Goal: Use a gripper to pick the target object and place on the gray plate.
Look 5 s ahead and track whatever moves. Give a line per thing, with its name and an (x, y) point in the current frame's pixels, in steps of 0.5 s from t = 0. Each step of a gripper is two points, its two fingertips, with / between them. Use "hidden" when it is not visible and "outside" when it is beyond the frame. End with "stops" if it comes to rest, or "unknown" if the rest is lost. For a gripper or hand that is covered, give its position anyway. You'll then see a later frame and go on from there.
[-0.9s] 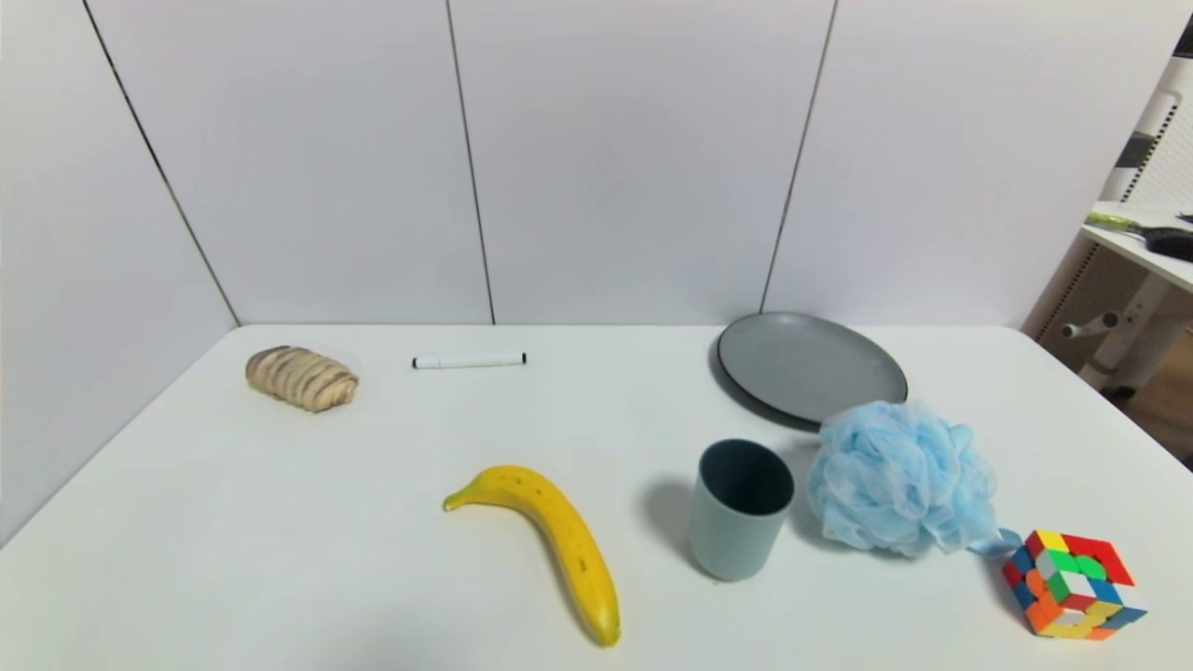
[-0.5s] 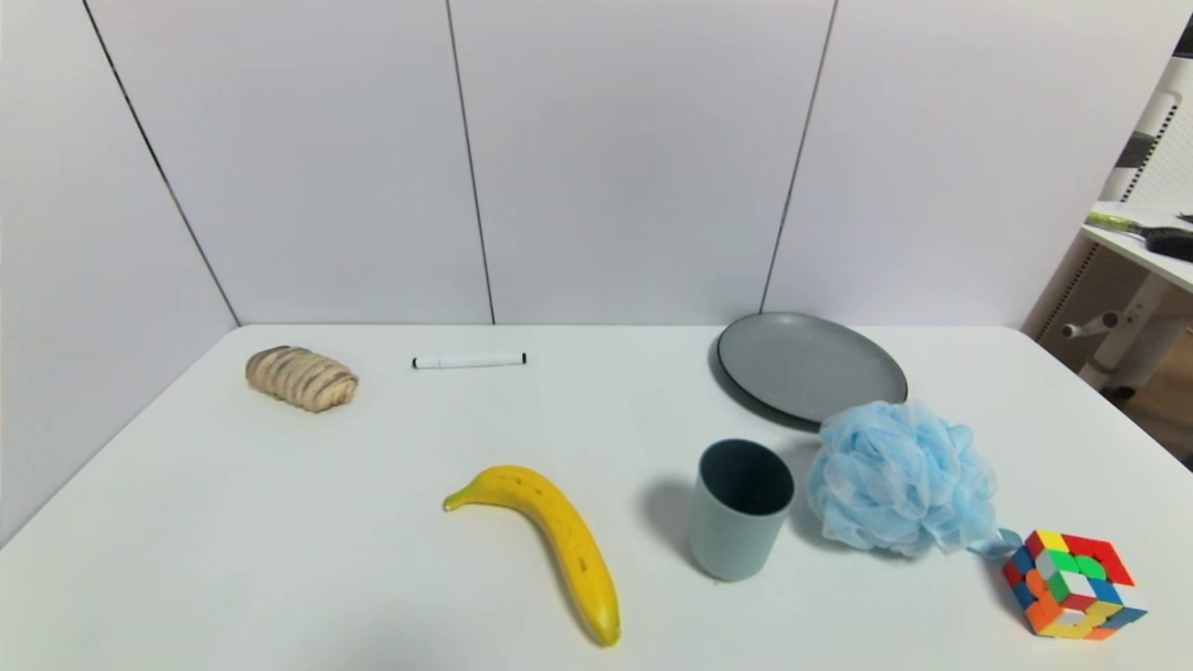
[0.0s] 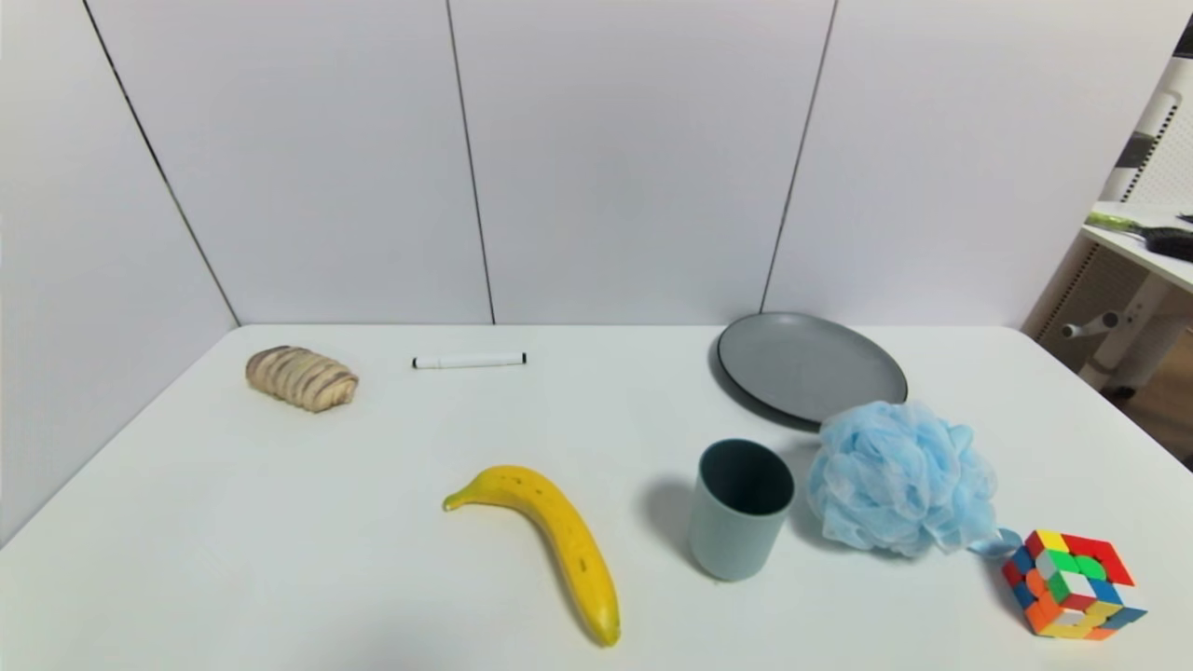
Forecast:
light blue bath pouf: (902, 479) (902, 479) (902, 479) (904, 480) (908, 485) (914, 502) (916, 514) (912, 518) (909, 523) (908, 525) (916, 473)
robot's right gripper: outside outside (948, 301)/(1032, 276) (892, 401)/(972, 369) (889, 420)/(976, 387) (885, 449)/(968, 411) (923, 508)/(998, 461) (886, 509)/(957, 467) (868, 532)/(935, 492) (867, 537)/(917, 509) (888, 496)/(915, 483)

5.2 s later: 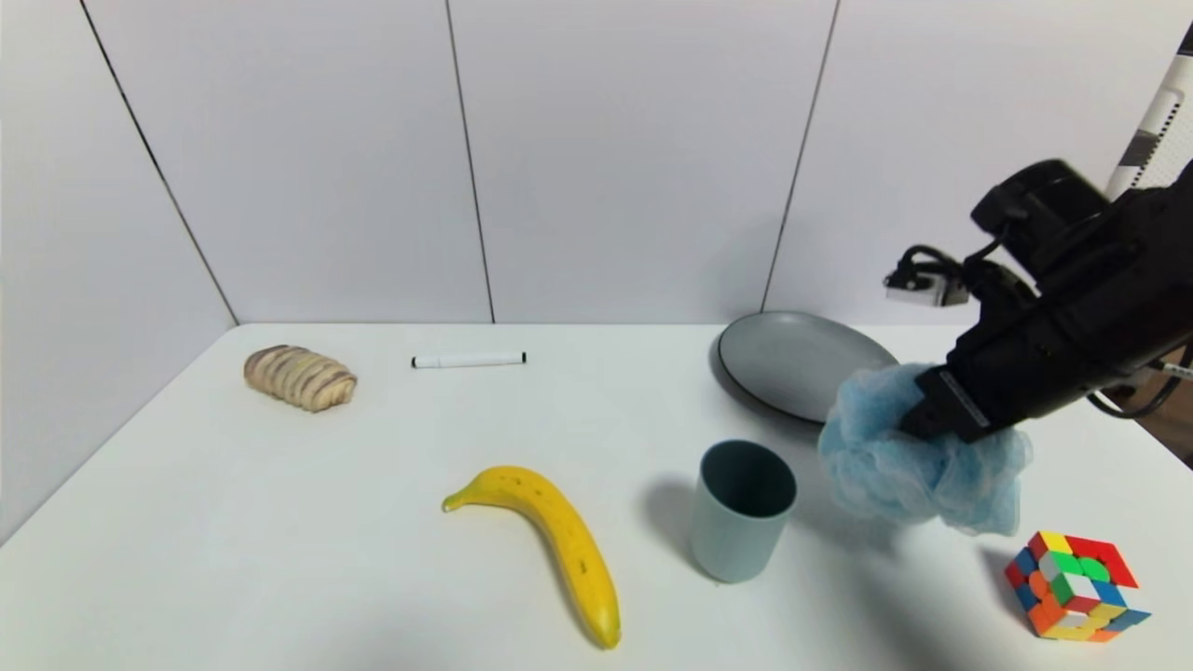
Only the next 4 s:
light blue bath pouf: (921, 447) (870, 372) (825, 309) (817, 330) stops
robot's right gripper: (896, 441)/(923, 431) (859, 284)/(885, 277) (811, 301)/(832, 295) (803, 314)/(846, 303) (849, 237)/(910, 226) (997, 258)/(1076, 238) (1177, 669)/outside outside outside

